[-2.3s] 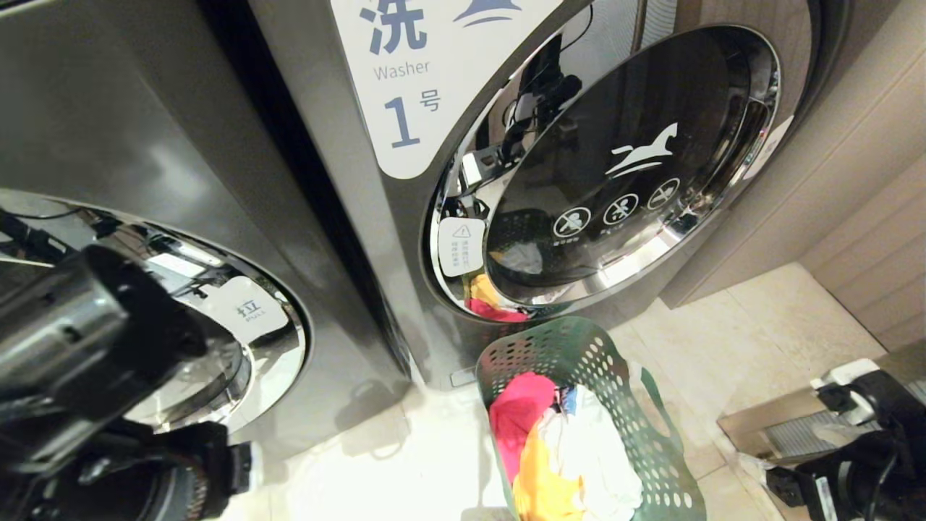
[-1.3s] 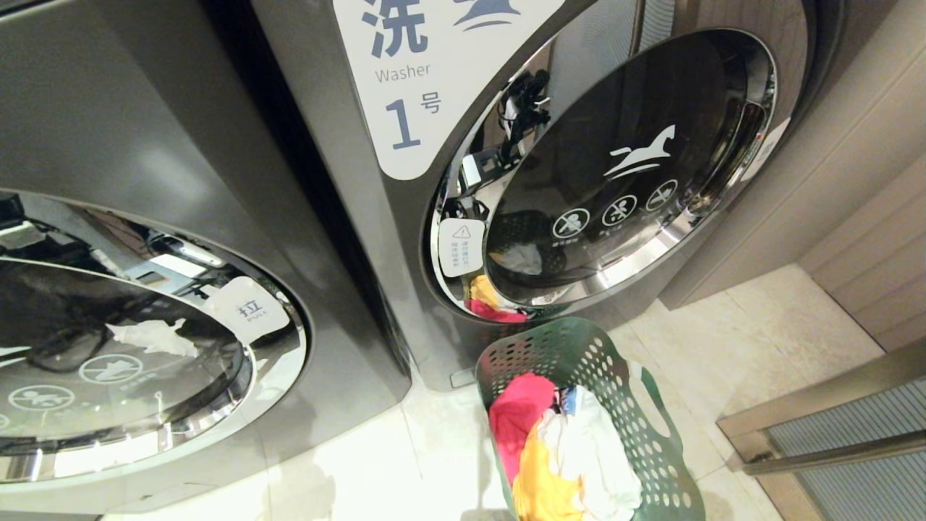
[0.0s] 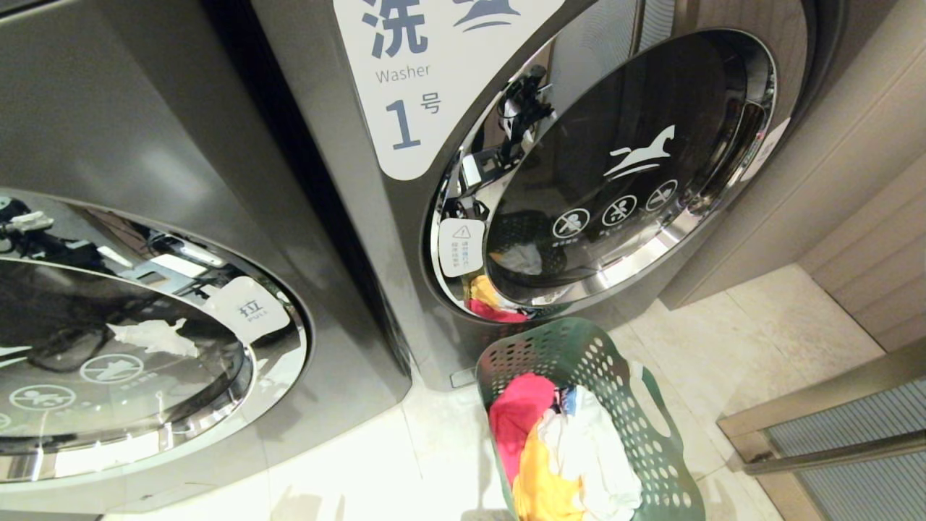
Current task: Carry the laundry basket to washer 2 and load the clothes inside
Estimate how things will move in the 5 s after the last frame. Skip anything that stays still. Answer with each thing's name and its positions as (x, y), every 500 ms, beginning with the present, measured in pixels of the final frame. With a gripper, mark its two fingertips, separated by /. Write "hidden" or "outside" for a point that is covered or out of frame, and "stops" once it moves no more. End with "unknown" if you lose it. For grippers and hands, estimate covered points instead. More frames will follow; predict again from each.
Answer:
round chrome-rimmed washer door: (75, 347) (75, 347) (75, 347) (162, 282) (262, 207) (299, 209) (326, 223) (346, 249) (362, 275) (372, 292) (375, 297)

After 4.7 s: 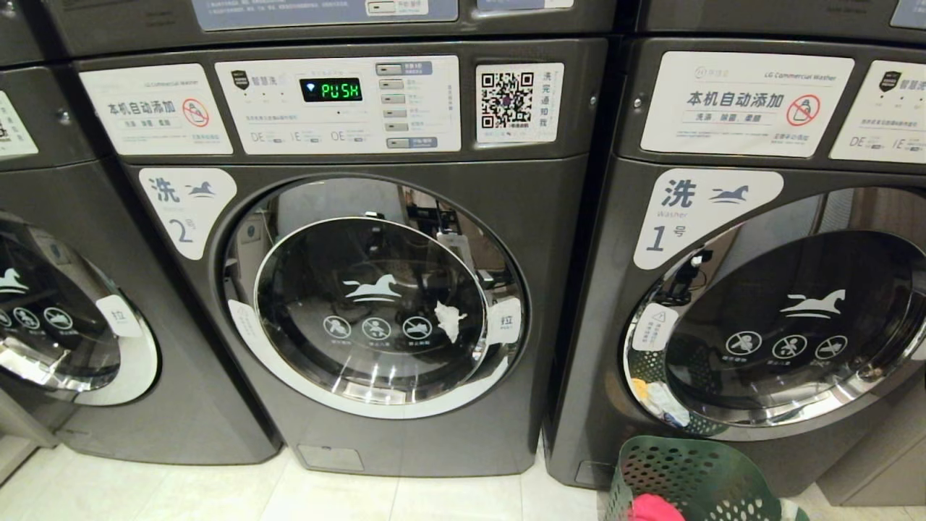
round chrome-rimmed washer door: (375, 297) (375, 297) (375, 297) (375, 297) (375, 297) (375, 297) (375, 295) (377, 291) (383, 278) (393, 260) (386, 258)

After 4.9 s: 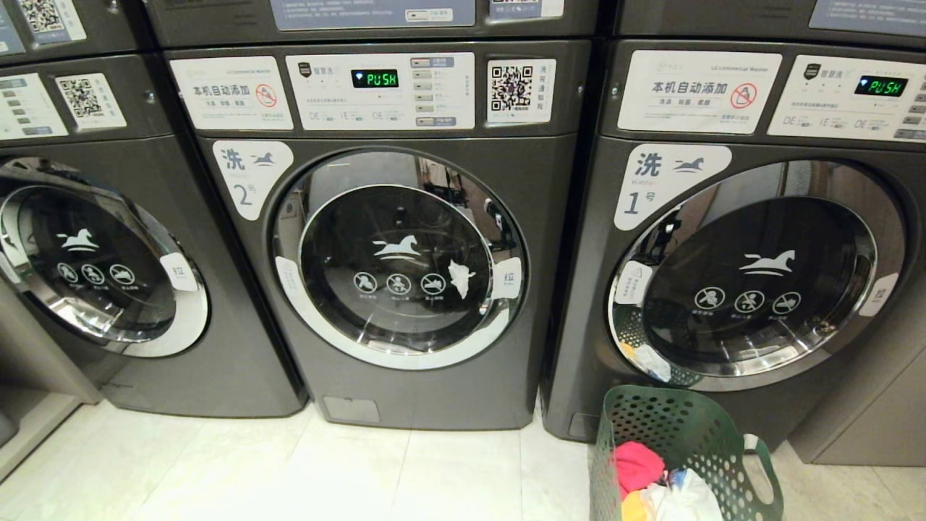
round chrome-rimmed washer door: (398, 258) (353, 260) (317, 261) (278, 265) (214, 283) (155, 302) stops
robot's left gripper: outside outside outside outside outside outside outside (159, 377)/(217, 372) (216, 351)/(261, 344) (229, 322)/(274, 326) (256, 316)/(298, 326)

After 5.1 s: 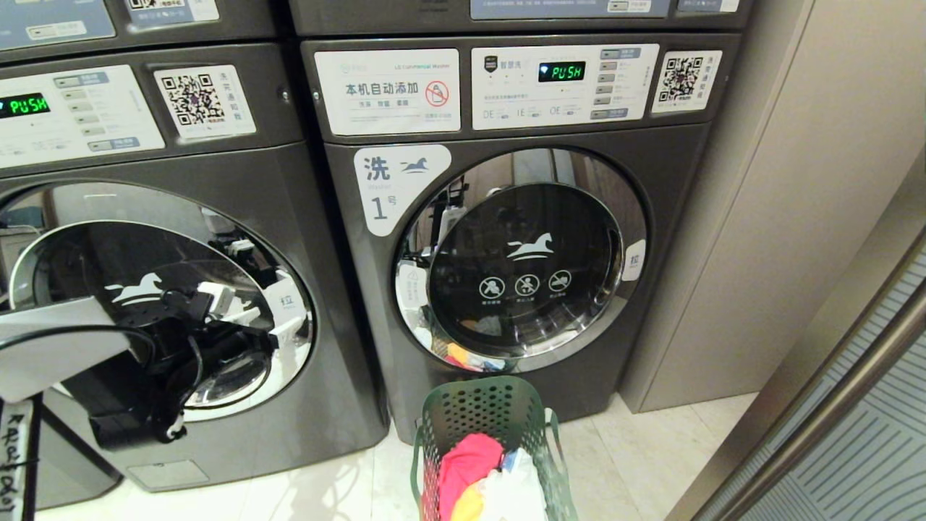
robot's left gripper: (257, 315)/(300, 325) (264, 313)/(306, 322) (277, 310)/(315, 322) (282, 310)/(318, 321) (288, 303)/(320, 314) (296, 303)/(325, 314) (304, 296)/(328, 311) (312, 301)/(332, 320) (317, 306)/(333, 330) (319, 310)/(331, 337) (315, 321)/(322, 351)

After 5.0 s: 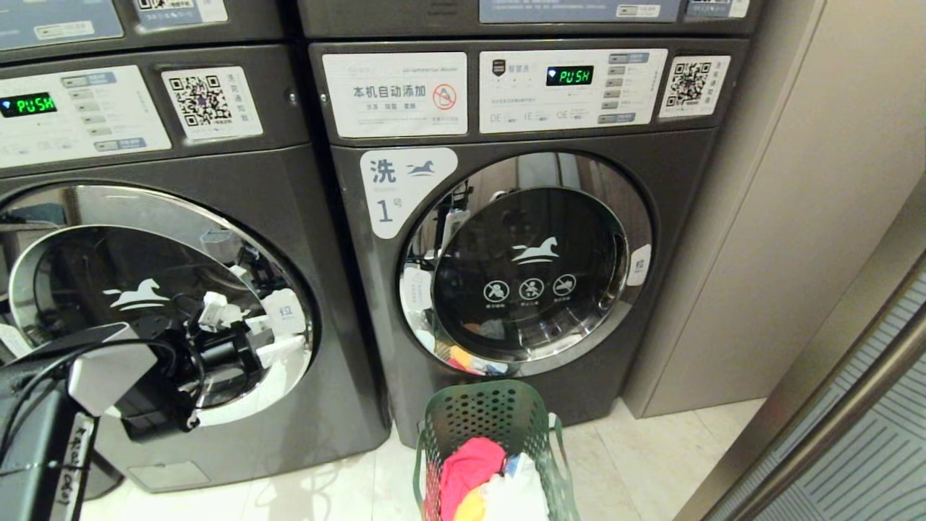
round chrome-rimmed washer door: (150, 304) (147, 307) (144, 309) (121, 332) (88, 403) (40, 439) (15, 448) (8, 446) (3, 444) stops
robot's left gripper: (315, 321)/(322, 351) (278, 322)/(287, 349) (186, 324)/(203, 346) (47, 296)/(82, 316) outside outside outside outside outside outside (108, 305)/(111, 305)

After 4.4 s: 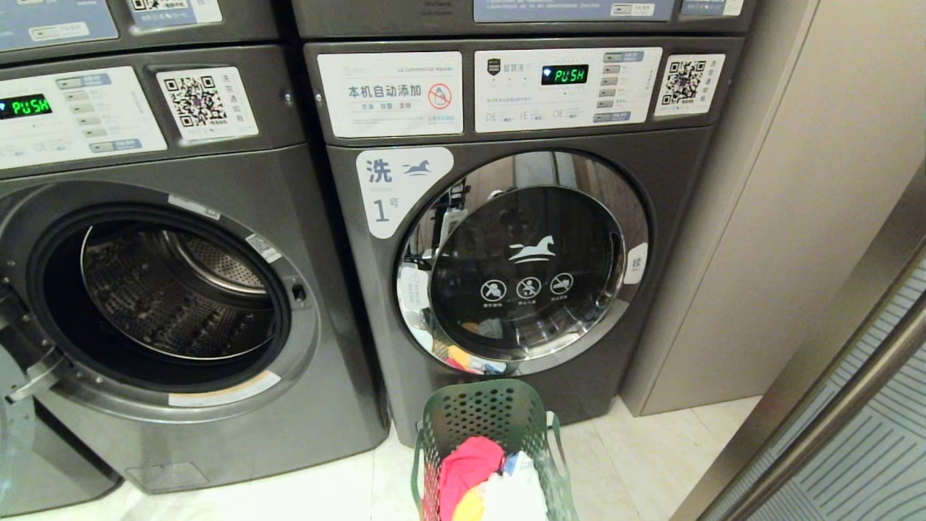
round chrome-rimmed washer door: (0, 441) (0, 441) (0, 441) (0, 441) (0, 441) (2, 441) (4, 442) (9, 448) (16, 442) (25, 436) (43, 429)
robot's left gripper: outside (71, 267)/(75, 266) (105, 493)/(109, 494) outside outside stops

